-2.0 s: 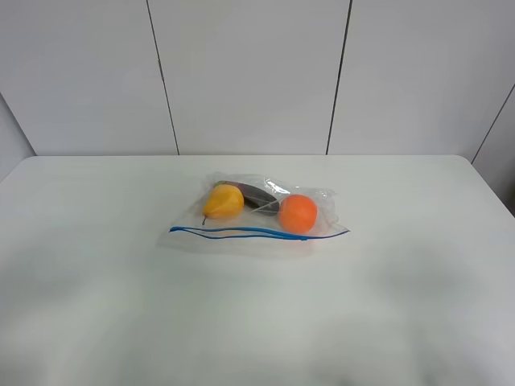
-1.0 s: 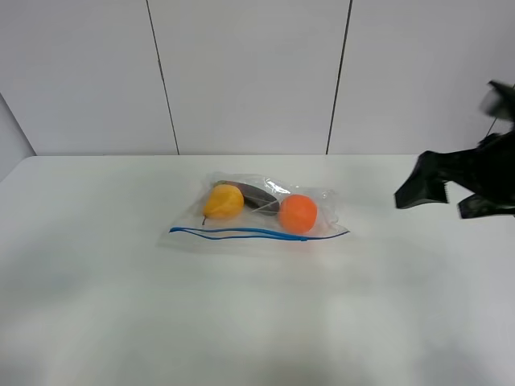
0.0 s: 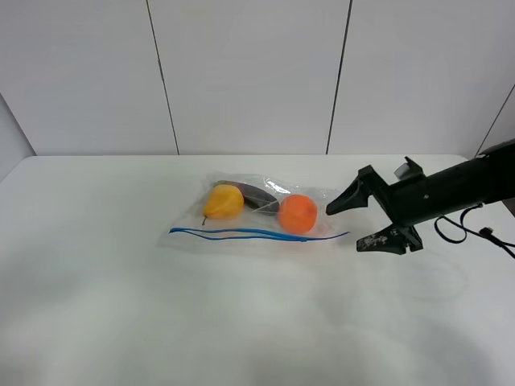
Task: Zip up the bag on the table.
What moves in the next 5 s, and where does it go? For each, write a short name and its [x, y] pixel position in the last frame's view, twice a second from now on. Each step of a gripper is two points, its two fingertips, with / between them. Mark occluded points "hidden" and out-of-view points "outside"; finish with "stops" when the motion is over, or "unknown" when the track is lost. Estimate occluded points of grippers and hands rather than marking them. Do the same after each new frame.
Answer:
clear zip bag of produce with blue zipper: [261, 211] [261, 211] [261, 211] [261, 211] [260, 210] [260, 209] [259, 208] [258, 206] [247, 204] stops
right gripper: [327, 211]/[357, 247] [330, 216]/[355, 255] [327, 226]/[339, 248] [327, 223]/[337, 242] [329, 228]/[335, 240] [331, 232]/[333, 237] [332, 228]/[333, 233] [332, 213]/[334, 219] [307, 198]/[310, 204] [301, 190]/[304, 195] [301, 188]/[303, 194]

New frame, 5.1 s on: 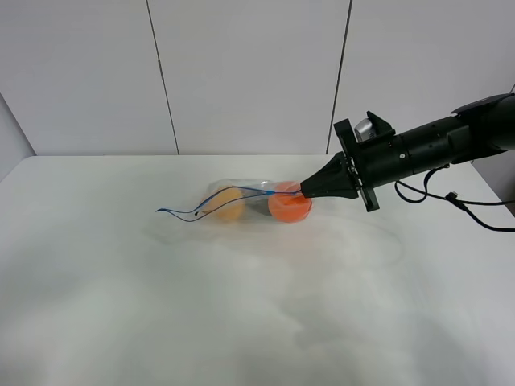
left gripper: outside outside [63, 154]/[16, 101] [151, 199]/[130, 138] [241, 215]/[225, 152] [274, 215]/[265, 164] [274, 203]/[269, 176] [272, 195]/[271, 191] [265, 192]/[265, 189] [245, 189]/[245, 185] [208, 185]/[208, 182]

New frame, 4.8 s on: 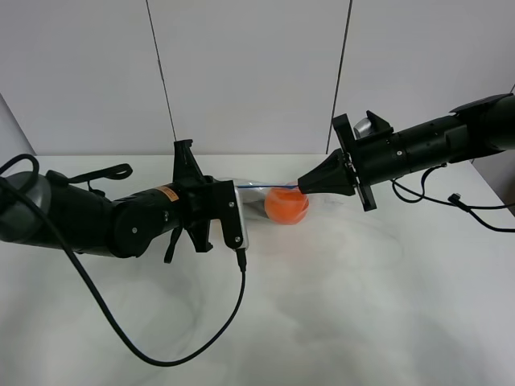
left gripper: [224, 188]/[224, 185] [185, 180]/[185, 177] [166, 181]/[166, 178] [159, 189]/[154, 175] [134, 198]/[133, 179] [115, 201]/[123, 187] [70, 208]/[112, 202] [21, 235]/[78, 232] [7, 296]/[50, 288] [0, 370]/[24, 359] outside

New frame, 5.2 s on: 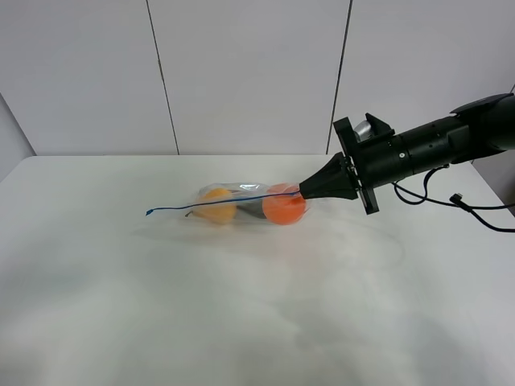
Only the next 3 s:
clear zip bag of produce with blue zipper: [241, 204] [244, 210] [256, 229] [255, 232] stops
right gripper: [299, 189]/[302, 195] [296, 187]/[315, 214] [355, 180]/[405, 187] [414, 224]/[462, 230] [472, 271]/[513, 277] outside outside

